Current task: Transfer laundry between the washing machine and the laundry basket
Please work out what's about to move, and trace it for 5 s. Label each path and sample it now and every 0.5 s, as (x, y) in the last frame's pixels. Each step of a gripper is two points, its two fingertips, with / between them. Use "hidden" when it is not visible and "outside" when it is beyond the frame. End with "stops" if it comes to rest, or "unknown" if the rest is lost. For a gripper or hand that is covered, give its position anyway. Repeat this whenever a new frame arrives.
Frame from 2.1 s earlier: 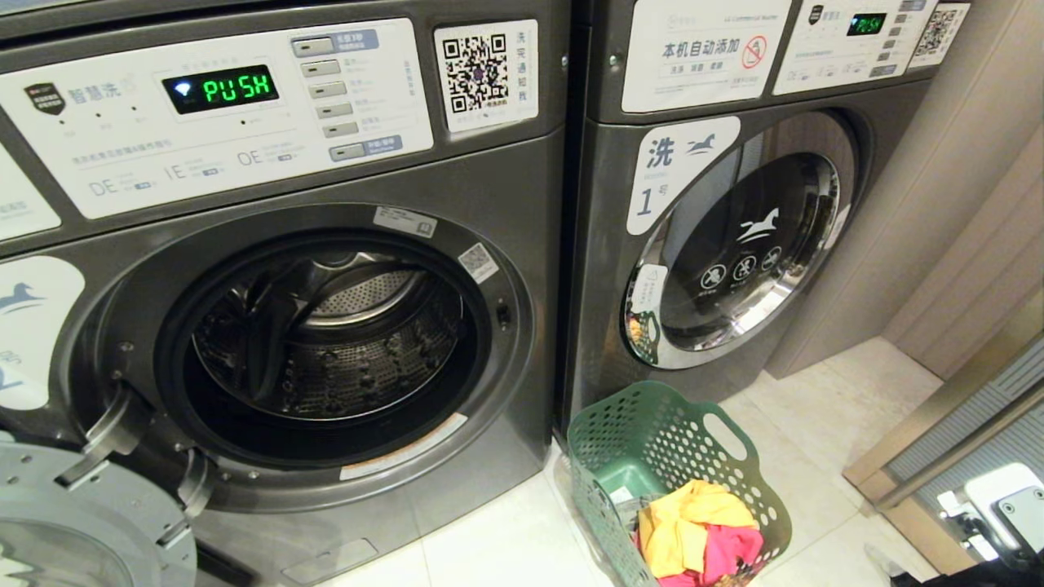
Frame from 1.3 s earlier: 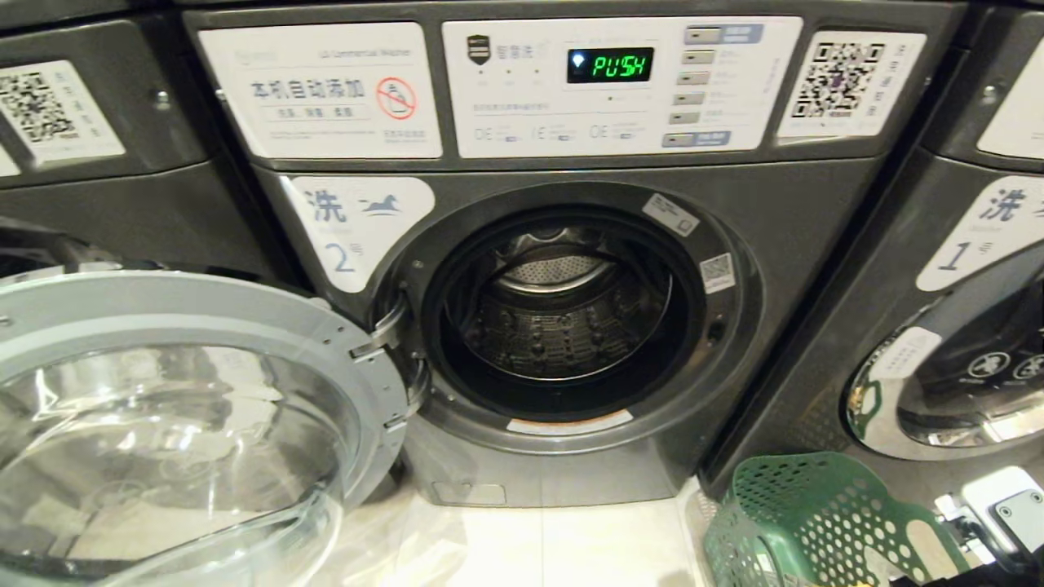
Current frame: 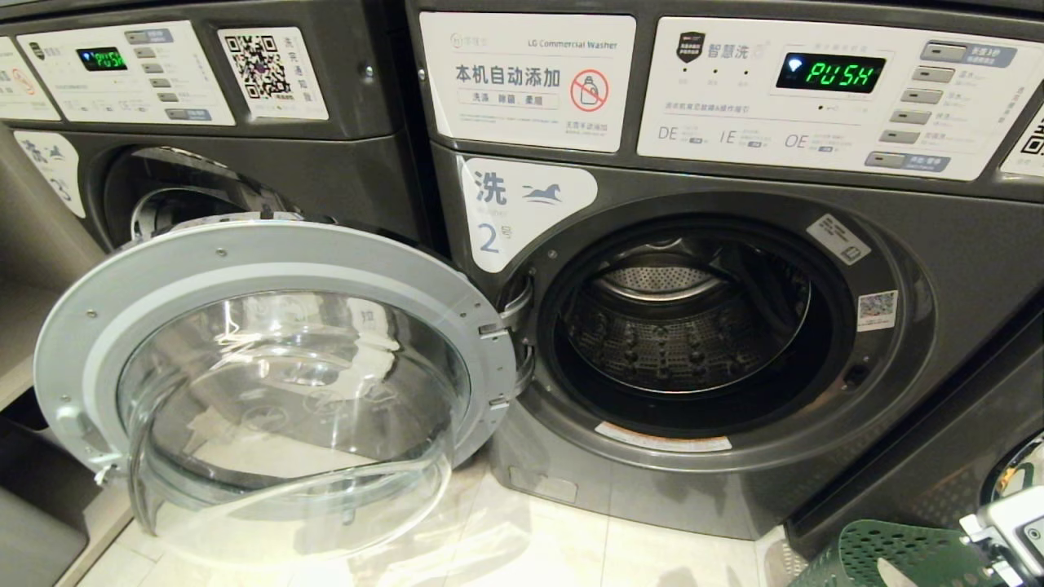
round glass washing machine door: (281, 383) (289, 367) (321, 316) stops
left gripper: outside outside outside outside outside outside outside outside outside (152, 179)/(148, 172) (176, 211)/(173, 202)
right gripper: (879, 559)/(964, 520) (881, 563)/(963, 523) (878, 564)/(964, 523) (872, 549)/(964, 508) (917, 585)/(989, 536) outside outside outside outside outside outside

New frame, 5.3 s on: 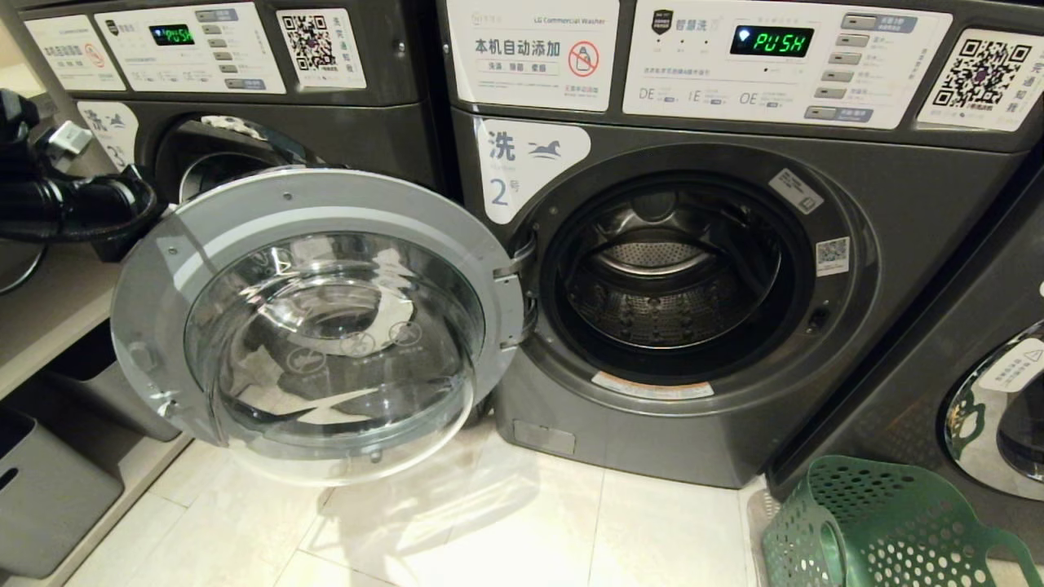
round glass washing machine door: (316, 323) (313, 360) (455, 413) (617, 356) (691, 301) (689, 285) stops
left gripper: (193, 232)/(189, 222) (223, 250)/(222, 239) (328, 280)/(331, 266) (330, 255)/(332, 239) (273, 129)/(270, 114) (188, 61)/(183, 46) (150, 63)/(145, 48) (145, 76)/(139, 60) (140, 132)/(136, 116) (110, 310)/(106, 292) (39, 505)/(31, 484)
right gripper: outside outside outside outside (869, 435)/(946, 445) (831, 382)/(871, 369) (799, 349)/(820, 318) (789, 351)/(815, 314) (794, 372)/(841, 342) (824, 448)/(902, 427) (882, 563)/(956, 509)

